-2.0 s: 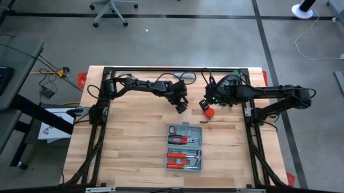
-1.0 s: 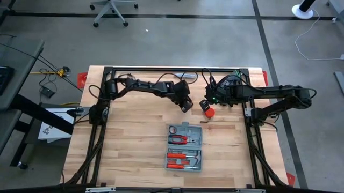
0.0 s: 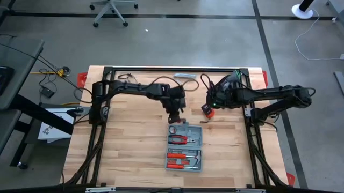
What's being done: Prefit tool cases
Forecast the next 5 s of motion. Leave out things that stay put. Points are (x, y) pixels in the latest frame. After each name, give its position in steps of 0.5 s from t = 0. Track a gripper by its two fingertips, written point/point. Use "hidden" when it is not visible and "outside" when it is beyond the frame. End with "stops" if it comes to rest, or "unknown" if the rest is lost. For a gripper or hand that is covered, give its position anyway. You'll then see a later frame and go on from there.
hex key set in red holder: hidden hidden hidden (197, 135) (196, 135) (195, 133) (195, 132) (196, 132) (193, 131) (189, 129) (189, 128)
robot's left gripper: (179, 119)/(179, 119) (182, 126)/(182, 127) (182, 124)/(182, 124) (182, 122)/(182, 122) (181, 120)/(182, 124) (181, 119)/(182, 123) (183, 119)/(183, 123) (186, 119)/(186, 123) (177, 123)/(178, 127) (180, 125)/(180, 130) (183, 124)/(183, 128)
robot's right gripper: (208, 100)/(208, 100) (208, 102)/(208, 102) (205, 117)/(205, 117) (201, 134)/(201, 133) (199, 138)/(199, 133) (196, 133)/(197, 129) (191, 129)/(192, 129) (195, 141)/(195, 141) (198, 136)/(198, 136) (189, 132)/(189, 132) (186, 130)/(186, 130)

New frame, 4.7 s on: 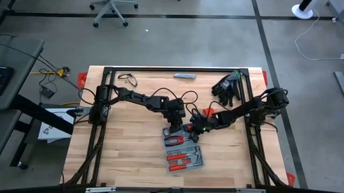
open grey tool case with tools: (182, 147) (183, 147) (183, 147) (183, 147) (187, 147) (193, 146) (191, 146) (188, 146) (184, 146) stops
robot's right gripper: (187, 131)/(187, 131) (185, 130)/(185, 130) (194, 129)/(194, 129) (192, 132)/(192, 132) (191, 126)/(191, 126) (187, 122)/(187, 122) (186, 124)/(187, 124) (187, 124)/(187, 124) (193, 125)/(193, 124) (188, 122)/(188, 118) (191, 125)/(191, 121)

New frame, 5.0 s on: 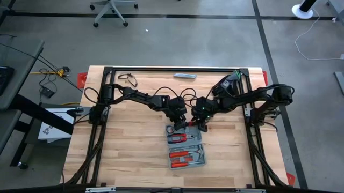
hex key set in red holder: (190, 124) (190, 122) (189, 121) (186, 119) (183, 121) (180, 123) (179, 125) (177, 128) (171, 128) (173, 130) (174, 131)
robot's left gripper: (183, 123)/(184, 126) (183, 123)/(184, 126) (183, 122)/(184, 125) (184, 119)/(185, 121) (180, 121)/(181, 124) (180, 124)/(181, 125) (175, 127)/(177, 128) (166, 125)/(169, 127) (164, 124)/(166, 127) (165, 122)/(166, 125) (168, 127)/(169, 130)
robot's right gripper: (191, 125)/(191, 121) (190, 125)/(190, 124) (189, 120)/(190, 120) (188, 117)/(188, 117) (187, 115)/(187, 115) (183, 124)/(183, 124) (184, 127)/(184, 127) (180, 126)/(180, 126) (172, 126)/(172, 126) (175, 129)/(175, 129) (177, 130)/(177, 130)

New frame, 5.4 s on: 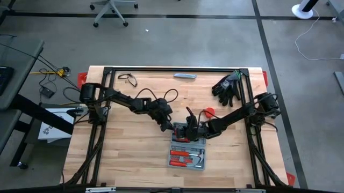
open grey tool case with tools: (188, 146) (188, 146) (188, 146) (188, 146) (188, 146) (188, 146) (188, 147) (188, 147) (187, 147) (186, 141) (182, 118)
hex key set in red holder: (177, 132) (181, 137) (186, 140) (189, 142) (189, 144) (189, 146) (190, 147) (190, 147) (190, 147) (190, 145) (189, 139)
robot's left gripper: (172, 127)/(174, 129) (173, 119)/(174, 122) (181, 116)/(180, 120) (186, 120)/(185, 123) (189, 118)/(188, 121) (190, 121)/(190, 124) (190, 120)/(190, 120) (185, 118)/(185, 118) (190, 123)/(189, 127) (188, 120)/(188, 120) (173, 98)/(173, 98)
robot's right gripper: (177, 131)/(177, 131) (183, 134)/(183, 134) (191, 141)/(191, 141) (191, 143)/(191, 143) (192, 146)/(192, 146) (191, 146)/(191, 146) (192, 146)/(192, 146) (192, 146)/(192, 146) (192, 146)/(192, 146) (192, 145)/(192, 145) (191, 139)/(191, 139)

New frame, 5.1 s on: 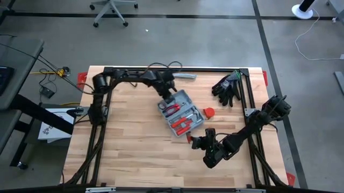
open grey tool case with tools: (181, 113) (172, 127) (176, 135) (174, 136) (173, 138) (171, 139) (173, 134) (176, 135) (180, 140) (188, 141) (192, 140)
hex key set in red holder: (189, 138) (185, 137) (178, 142) (180, 144) (182, 146) (184, 148) (187, 148) (184, 146) (178, 143) (174, 143) (182, 141)
robot's left gripper: (168, 98)/(168, 98) (158, 113)/(158, 113) (165, 118)/(165, 118) (158, 116)/(159, 118) (159, 122)/(159, 124) (174, 116)/(174, 116) (160, 103)/(160, 103) (164, 116)/(164, 116) (151, 139)/(151, 139) (166, 151)/(166, 151) (171, 150)/(171, 150)
robot's right gripper: (191, 138)/(191, 138) (188, 136)/(188, 136) (181, 140)/(181, 140) (182, 141)/(182, 141) (186, 144)/(186, 144) (187, 148)/(187, 148) (191, 149)/(191, 149) (190, 149)/(190, 149) (177, 146)/(177, 146) (173, 140)/(173, 140) (180, 147)/(180, 147)

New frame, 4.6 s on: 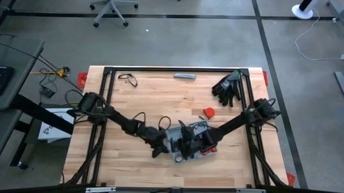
open grey tool case with tools: (190, 142) (192, 140) (193, 140) (193, 140) (192, 140) (191, 141) (190, 141) (190, 140) (191, 139) (192, 137) (195, 135)
hex key set in red holder: (173, 144) (184, 140) (183, 141) (182, 142) stops
robot's right gripper: (174, 142)/(174, 142) (180, 145)/(180, 145) (179, 145)/(179, 145) (177, 146)/(177, 146) (176, 144)/(177, 144) (173, 149)/(174, 149) (173, 152)/(175, 152) (172, 151)/(175, 150) (172, 152)/(175, 150) (175, 149)/(179, 148) (178, 147)/(182, 145)

